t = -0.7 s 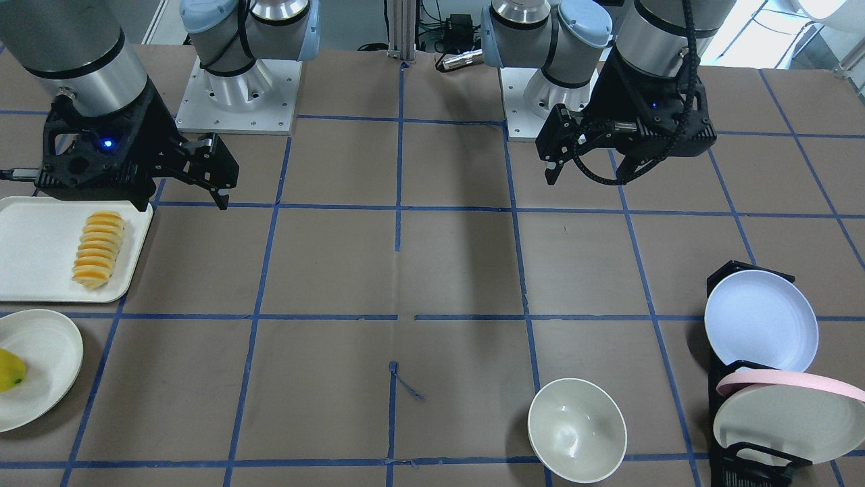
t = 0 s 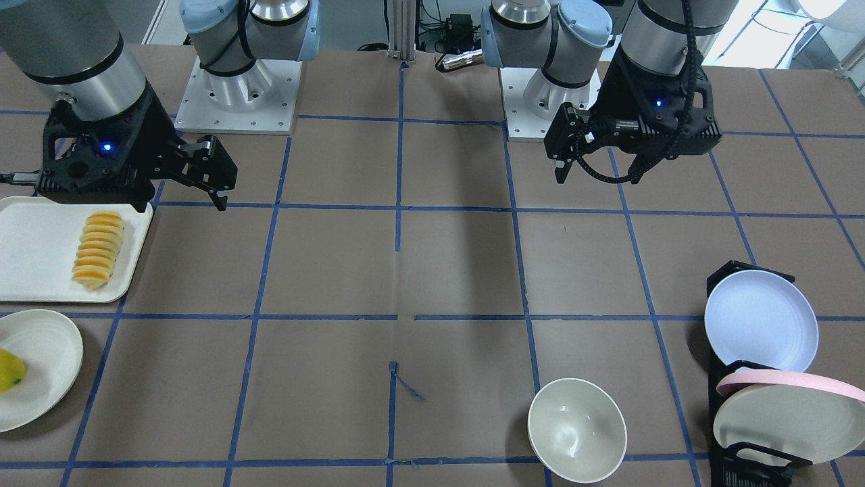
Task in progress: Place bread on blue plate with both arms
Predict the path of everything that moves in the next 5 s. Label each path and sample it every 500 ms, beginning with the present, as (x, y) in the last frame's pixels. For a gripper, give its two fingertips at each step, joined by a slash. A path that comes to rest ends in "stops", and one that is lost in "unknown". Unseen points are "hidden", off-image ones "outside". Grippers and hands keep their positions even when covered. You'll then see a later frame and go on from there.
ridged yellow bread: (97, 249) (97, 249) (97, 249) (97, 249) (97, 249) (97, 249) (98, 249) (101, 249) (101, 249) (90, 252) (76, 252)
blue plate: (761, 322) (761, 322) (761, 322) (761, 322) (761, 322) (761, 322) (761, 322) (761, 322) (761, 321) (765, 315) (752, 287)
robot's left gripper: (627, 180)/(561, 179) (627, 179)/(561, 178) (632, 179)/(566, 179) (660, 181)/(597, 186) (744, 191)/(694, 209) (809, 224)/(773, 251) (833, 264)/(804, 290) (818, 280)/(795, 301) (796, 294)/(793, 297) (801, 291)/(801, 291) (802, 268)/(802, 268)
robot's right gripper: (221, 205)/(149, 207) (190, 213)/(121, 215) (149, 218)/(85, 223) (115, 218)/(60, 224) (124, 225)/(73, 231) (127, 232)/(78, 239) (124, 239)/(75, 247) (126, 245)/(77, 252) (119, 252)/(93, 256) (100, 255)/(89, 257) (83, 256)/(73, 258)

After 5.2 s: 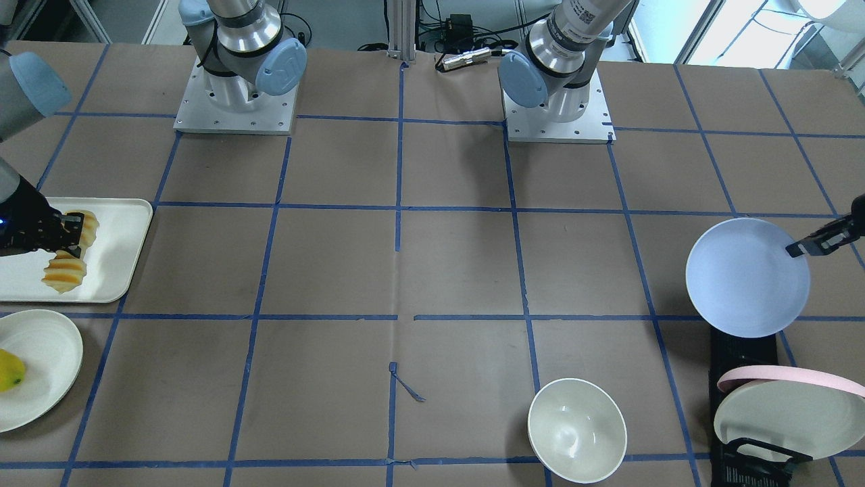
ridged yellow bread: (72, 252) (64, 251) (56, 249) (96, 252) (174, 258) (265, 270) (360, 286) (372, 291) (383, 296) stops
blue plate: (747, 277) (619, 277) (490, 277) (420, 284) (397, 296) (389, 300) stops
robot's left gripper: (791, 254)/(791, 254) (696, 236)/(696, 236) (560, 258)/(560, 258) (462, 295)/(462, 295) (443, 307)/(441, 307) (498, 297)/(452, 282) (560, 215)/(501, 203) (579, 179)/(516, 169) stops
robot's right gripper: (78, 255)/(72, 256) (66, 253)/(59, 254) (57, 251)/(49, 251) (65, 252)/(57, 253) (161, 258)/(153, 258) (277, 278)/(270, 278) (363, 288)/(357, 289) (380, 291)/(374, 292) (390, 295)/(367, 296) (390, 297)/(342, 298) (296, 283)/(238, 284)

